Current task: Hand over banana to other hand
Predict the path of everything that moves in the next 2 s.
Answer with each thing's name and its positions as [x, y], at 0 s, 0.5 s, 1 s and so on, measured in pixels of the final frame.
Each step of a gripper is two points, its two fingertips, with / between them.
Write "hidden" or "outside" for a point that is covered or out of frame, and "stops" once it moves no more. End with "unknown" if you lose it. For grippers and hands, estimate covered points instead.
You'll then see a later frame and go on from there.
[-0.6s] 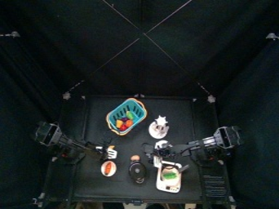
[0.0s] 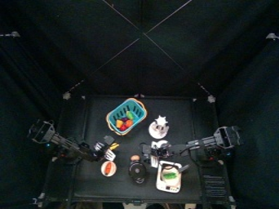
yellow toy banana: [113, 147] [120, 144] [126, 147] [129, 148] [130, 148]
robot's left gripper: [110, 146]/[116, 152] [119, 142]/[123, 150] [124, 144]/[127, 153] [128, 145]/[130, 154] [129, 145]/[131, 154]
robot's right gripper: [143, 162]/[143, 153] [135, 154]/[136, 145] [133, 151]/[135, 142] [131, 151]/[133, 142] [130, 150]/[132, 143]

